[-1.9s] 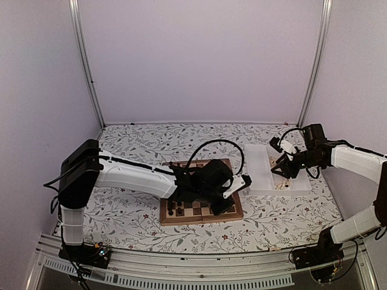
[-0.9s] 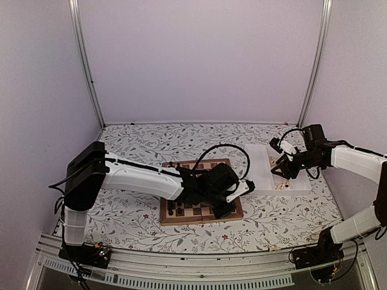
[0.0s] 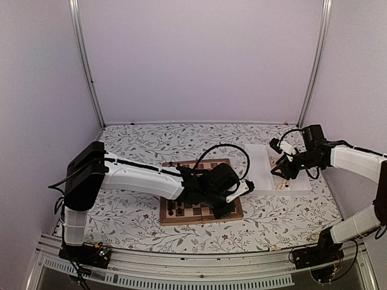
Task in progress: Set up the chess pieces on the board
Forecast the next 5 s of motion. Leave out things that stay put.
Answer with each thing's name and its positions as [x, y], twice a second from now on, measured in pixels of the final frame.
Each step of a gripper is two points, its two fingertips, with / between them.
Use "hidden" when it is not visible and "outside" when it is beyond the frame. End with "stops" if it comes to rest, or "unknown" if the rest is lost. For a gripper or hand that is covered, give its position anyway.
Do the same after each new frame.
cream chess piece: [274, 248] [274, 248] [274, 248] [274, 248] [274, 248] [274, 248] hidden hidden [273, 214] [273, 213] [265, 196]
robot's left gripper: [231, 204]/[233, 208] [233, 197]/[237, 206] [261, 225]/[262, 235] [268, 246]/[268, 256] [269, 247]/[269, 254] [266, 237]/[266, 243] [257, 227]/[259, 235] [254, 212]/[257, 221] [243, 204]/[248, 213] [240, 200]/[245, 209] [235, 190]/[242, 198]
robot's right gripper: [272, 172]/[277, 164] [272, 172]/[277, 164] [272, 173]/[277, 165] [272, 173]/[278, 165] [273, 171]/[278, 163] [273, 160]/[279, 152] [283, 172]/[287, 166] [278, 210]/[280, 200] [275, 218]/[276, 209] [276, 215]/[276, 213] [269, 200]/[269, 197]

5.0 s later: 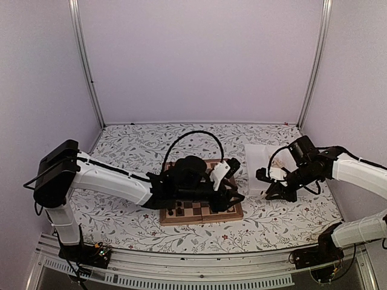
cream chess piece: [264, 195] [257, 193] [256, 194] hidden hidden [251, 176] [248, 139] [254, 136] [255, 136] [252, 134] [235, 137]
robot's left gripper: [237, 189]/[243, 198] [249, 191]/[254, 197] [251, 193]/[255, 197] [252, 194]/[255, 197] [254, 194]/[256, 196] [242, 168]/[244, 170] [241, 138]/[244, 141] [252, 137]/[254, 139] [254, 137]/[256, 139] [243, 142]/[252, 149] [197, 117]/[209, 124]
robot's right gripper: [267, 198]/[267, 196] [260, 197]/[259, 194] [259, 199]/[258, 197] [258, 200]/[257, 197] [258, 200]/[257, 198] [270, 143]/[272, 135] [262, 134]/[257, 134] [258, 134]/[255, 135] [259, 134]/[257, 134] [257, 122]/[257, 122] [234, 139]/[235, 138]

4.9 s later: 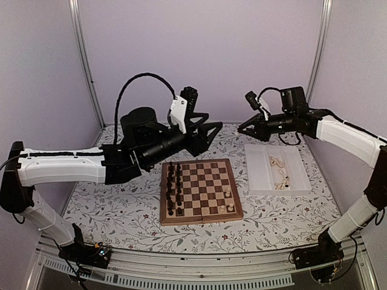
cream chess piece: [236, 132] [225, 163] [225, 171] stops
robot's left gripper: [208, 117]/[221, 125] [173, 128]/[183, 131] [169, 124]/[179, 126] [169, 124]/[179, 127] [169, 124]/[179, 127] [169, 125]/[179, 127] [169, 124]/[179, 127] [173, 131]/[184, 136] [185, 133]/[193, 139] [187, 135]/[195, 140] [188, 136]/[196, 141]
robot's right gripper: [239, 130]/[240, 128] [225, 164]/[226, 162] [225, 170]/[226, 168] [223, 172]/[224, 170] [222, 172]/[224, 169] [222, 172]/[223, 170] [221, 172]/[224, 165] [258, 143]/[263, 137] [281, 156]/[283, 155] [278, 162]/[281, 161] [275, 167]/[277, 166]

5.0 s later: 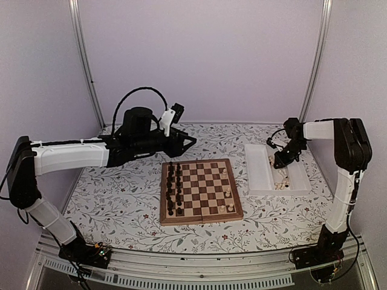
cream chess pawn: [272, 159] [277, 154] [275, 160] [274, 161] [276, 164] [277, 163] [262, 155] hidden hidden hidden hidden
robot's left gripper: [188, 136]/[196, 142] [202, 142]/[210, 146] [248, 148]/[255, 149] [262, 154]/[269, 154] [268, 161]/[274, 161] [272, 158]/[273, 158] [260, 153]/[262, 153] [228, 150]/[230, 151] [219, 162]/[221, 164] [218, 164]/[221, 165] [221, 164]/[223, 166]
robot's right gripper: [275, 167]/[277, 166] [282, 158]/[284, 157] [281, 170]/[282, 168] [280, 170]/[281, 168] [279, 171]/[280, 169] [280, 171]/[281, 169] [283, 171]/[285, 170] [281, 172]/[283, 171] stops

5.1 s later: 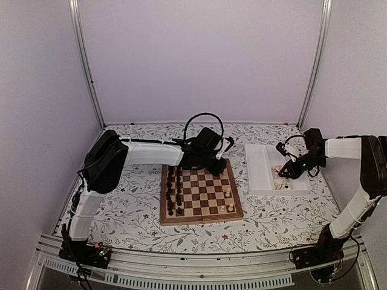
cream chess piece: [278, 169] [278, 169] [278, 169] [277, 168] [277, 160] [278, 152] [280, 153] [283, 149] [282, 154] stops
cream chess piece with dark base: [275, 168] [275, 168] [275, 168] [275, 168] [275, 164] [276, 158] [278, 159] [282, 154] hidden [262, 179] [262, 179]
robot's left gripper: [221, 165]/[224, 166] [221, 165]/[224, 167] [217, 165]/[222, 169] [216, 152]/[222, 156] [248, 141]/[255, 147] [265, 146]/[272, 152] [275, 150]/[281, 155] [275, 154]/[282, 161] [275, 152]/[282, 160] [276, 153]/[282, 160] [255, 137]/[262, 142]
robot's right gripper: [280, 174]/[281, 173] [280, 174]/[281, 173] [280, 174]/[281, 173] [279, 173]/[281, 172] [279, 157]/[280, 156] [279, 157]/[280, 156] [284, 159]/[285, 158] [285, 155]/[286, 154] [283, 162]/[284, 161] stops

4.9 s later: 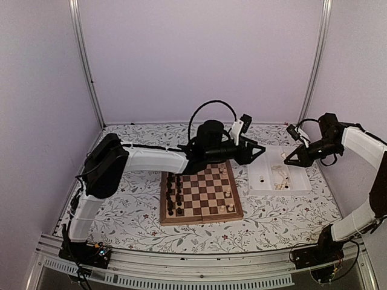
cream chess piece: [284, 156] [269, 159] [265, 159] [266, 160] [264, 148] [260, 133] [258, 122] [256, 121] [255, 121] [250, 123] [242, 129]
robot's left gripper: [256, 144]/[264, 149] [258, 143]/[264, 144] [261, 152]/[267, 153] [263, 157]/[267, 157] [257, 158]/[259, 158] [246, 130]/[247, 130] [251, 123]/[253, 123] [253, 124]/[254, 124] [253, 124]/[255, 124] [227, 124]/[232, 125] [177, 121]/[185, 122]
robot's right gripper: [285, 162]/[286, 161] [272, 165]/[272, 163] [267, 164]/[268, 162] [267, 164]/[267, 162] [267, 154]/[269, 148] [276, 125]/[276, 126] [261, 128]/[259, 131] [261, 126]/[259, 128] [260, 126]/[260, 127] [261, 119]/[261, 118] [247, 130]/[248, 128]

